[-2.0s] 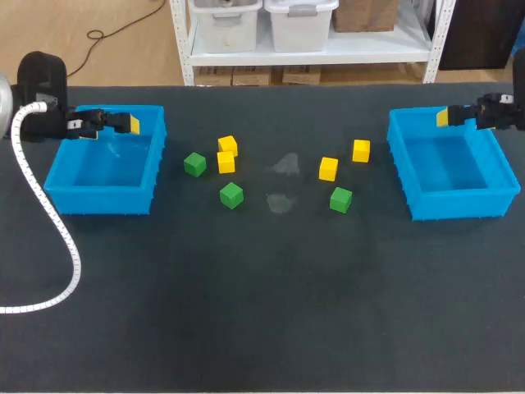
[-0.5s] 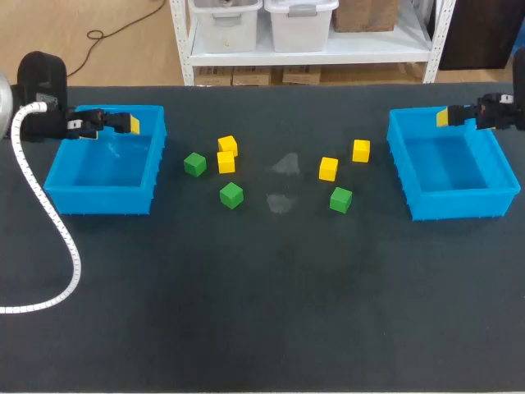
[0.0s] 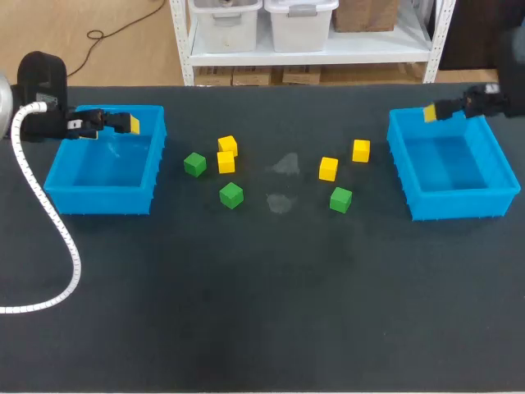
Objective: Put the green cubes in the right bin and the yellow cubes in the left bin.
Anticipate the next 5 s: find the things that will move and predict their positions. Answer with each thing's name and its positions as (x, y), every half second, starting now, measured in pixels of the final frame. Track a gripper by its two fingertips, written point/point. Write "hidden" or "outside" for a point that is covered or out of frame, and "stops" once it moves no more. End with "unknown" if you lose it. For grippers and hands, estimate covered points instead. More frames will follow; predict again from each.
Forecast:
green cube: (340, 200) (340, 200) (340, 200) (340, 200) (340, 200) (340, 200) (350, 166) (369, 144) (425, 176) (450, 189) (450, 189)
robot's right gripper: (428, 117)/(464, 114) (368, 134)/(404, 113) (336, 186)/(367, 159) (337, 208)/(368, 184) (332, 213)/(363, 190) (335, 218)/(361, 200) (338, 207)/(350, 199) (372, 137)/(386, 130) (450, 166)/(473, 162) (381, 143)/(428, 127) (265, 159)/(303, 133)

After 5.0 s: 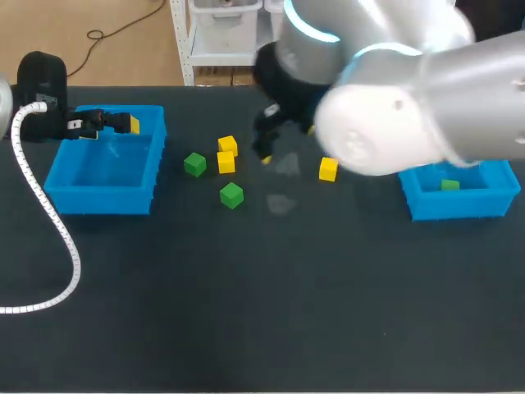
green cube: (231, 195) (231, 195) (231, 195) (232, 195) (263, 182) (339, 149) (415, 117) (433, 148) (448, 173) stops
robot's right gripper: (265, 159)/(303, 133) (218, 200)/(251, 173) (218, 205)/(250, 179) (220, 209)/(253, 185) (230, 190)/(243, 181) (296, 109)/(311, 103) (410, 118)/(428, 119) (441, 159)/(474, 167) (358, 103)/(400, 103) (254, 81)/(293, 68) (201, 101)/(236, 82)

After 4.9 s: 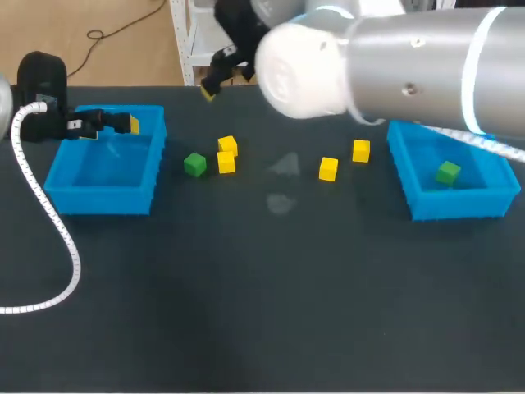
robot's right gripper: (207, 97)/(243, 78) (194, 99)/(227, 82) (195, 99)/(228, 82) (192, 112)/(224, 93) (177, 137)/(206, 118) (175, 150)/(204, 131) (173, 160)/(201, 139) (178, 169)/(205, 146) (176, 175)/(200, 147) (183, 181)/(208, 154) (190, 172)/(201, 160)

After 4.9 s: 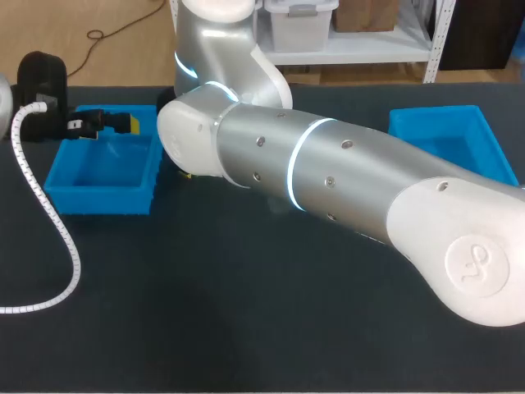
green cube: hidden hidden (294, 101) (345, 123) (396, 135) (424, 142) (422, 147) (421, 151) stops
robot's left gripper: (96, 134)/(135, 130) (96, 134)/(135, 130) (96, 134)/(135, 130) (96, 134)/(135, 130) (96, 134)/(135, 130) (96, 134)/(135, 130) (96, 134)/(135, 130) (96, 134)/(135, 130) (96, 134)/(135, 130) (104, 133)/(142, 132) (158, 124)/(195, 129)
robot's right gripper: (187, 174)/(203, 158) (191, 141)/(201, 132) (277, 111)/(291, 103) (341, 127)/(357, 123) (396, 151)/(414, 151) (424, 130)/(441, 132) (424, 123)/(448, 125) (411, 123)/(458, 126) stops

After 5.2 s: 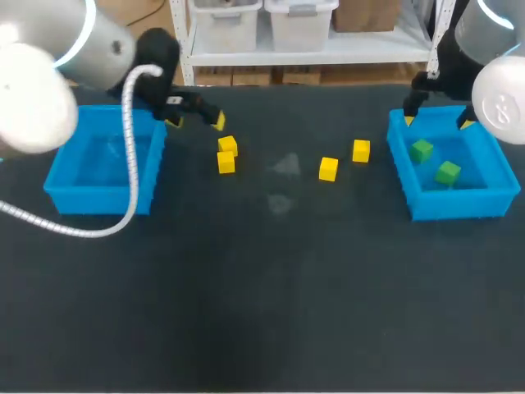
yellow cube: (226, 162) (226, 162) (226, 162) (226, 162) (223, 158) (209, 134) (129, 112) (132, 185) stops
robot's left gripper: (180, 123)/(218, 126) (203, 143)/(246, 144) (203, 158)/(247, 163) (200, 166)/(243, 170) (211, 171)/(232, 174) (199, 144)/(214, 147) (118, 126)/(136, 128) (95, 149)/(134, 152) (171, 123)/(217, 128) (203, 134)/(247, 138) (209, 140)/(251, 145)

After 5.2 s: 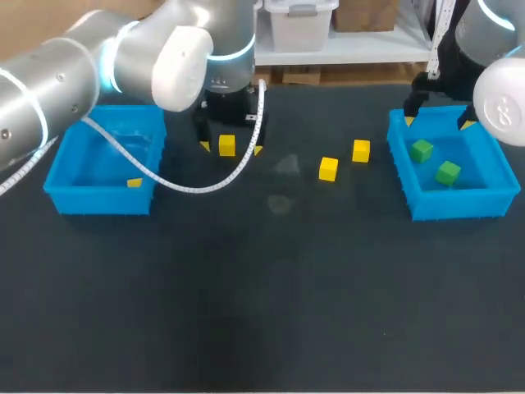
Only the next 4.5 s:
yellow cube: (227, 145) (212, 130) (198, 114) (175, 115) (142, 141) (108, 167) hidden hidden hidden hidden
robot's left gripper: (210, 148)/(252, 151) (211, 154)/(237, 155) (220, 135)/(234, 139) (133, 119)/(150, 120) (105, 142)/(145, 148) (207, 114)/(249, 125) (285, 129)/(324, 145) (310, 142)/(347, 160) (305, 147)/(343, 164) (306, 157)/(346, 173)

